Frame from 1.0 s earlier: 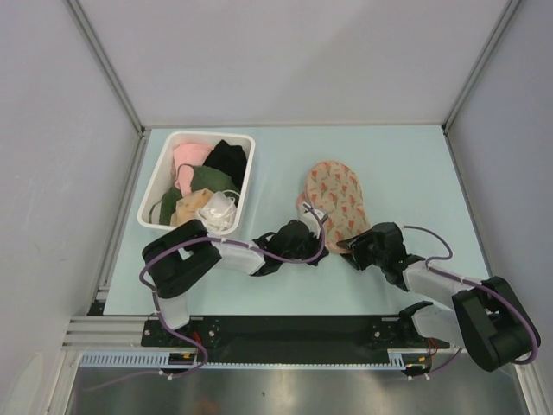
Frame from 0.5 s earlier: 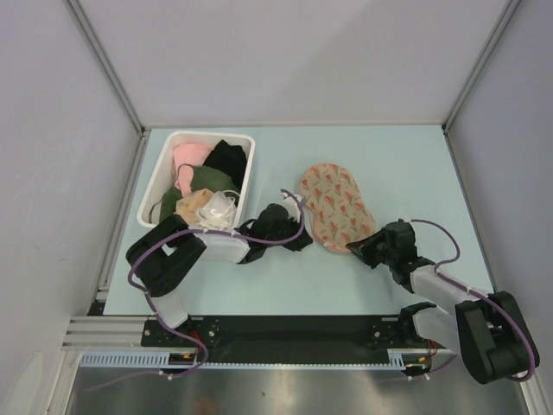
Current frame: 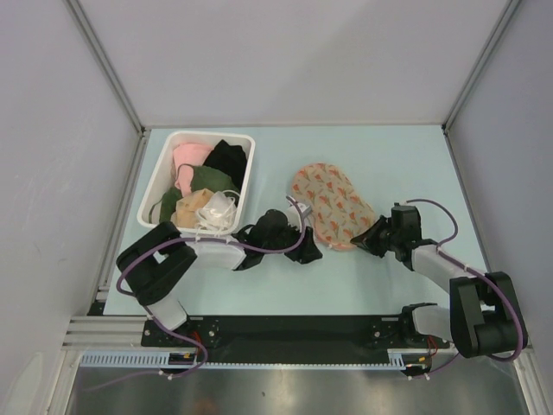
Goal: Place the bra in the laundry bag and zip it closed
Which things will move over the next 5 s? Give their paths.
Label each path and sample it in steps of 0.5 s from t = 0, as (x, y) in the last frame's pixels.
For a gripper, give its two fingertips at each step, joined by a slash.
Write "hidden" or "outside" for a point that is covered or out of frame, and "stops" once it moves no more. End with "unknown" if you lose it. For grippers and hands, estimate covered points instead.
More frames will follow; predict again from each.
peach patterned laundry bag: (332, 207) (333, 208) (333, 208) (334, 207) (316, 207) (319, 213) (330, 217) (335, 212) (344, 212) (351, 216) (344, 211)
robot's left gripper: (312, 249)/(322, 255) (327, 249)/(336, 254) (324, 244)/(335, 250) (326, 243)/(326, 243) (330, 250)/(330, 250) (341, 255)/(341, 255) (302, 239)/(302, 239) (317, 247)/(317, 247) (332, 247)/(332, 247) (336, 252)/(336, 252) (306, 253)/(306, 253)
robot's right gripper: (354, 241)/(354, 241) (352, 241)/(352, 241) (352, 242)/(352, 242) (354, 242)/(354, 242) (347, 228)/(357, 237) (344, 240)/(351, 250) (356, 241)/(357, 241) (356, 206)/(371, 222) (354, 224)/(369, 241) (339, 239)/(339, 240) (347, 237)/(347, 237)

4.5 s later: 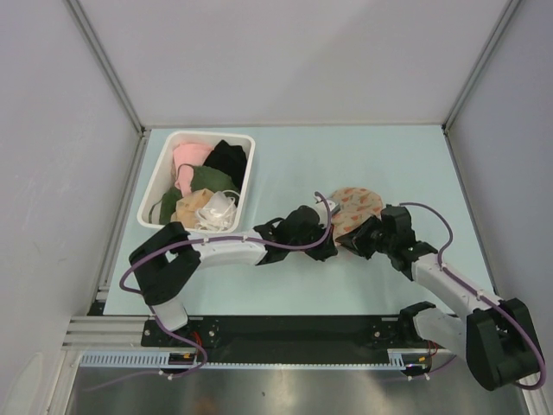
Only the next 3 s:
peach patterned laundry bag: (352, 216) (344, 211) (336, 205) (334, 206) (331, 207) stops
robot's left gripper: (337, 253)/(337, 253) (306, 253)/(306, 253) (331, 247)/(331, 247) (337, 254)/(337, 254) (309, 248)/(309, 248) (285, 233)/(296, 237) (274, 262)/(290, 276)
robot's right gripper: (338, 239)/(339, 241) (348, 238)/(348, 238) (348, 221)/(366, 238) (342, 237)/(349, 245) (350, 236)/(351, 236) (346, 230)/(357, 243) (329, 250)/(353, 256)

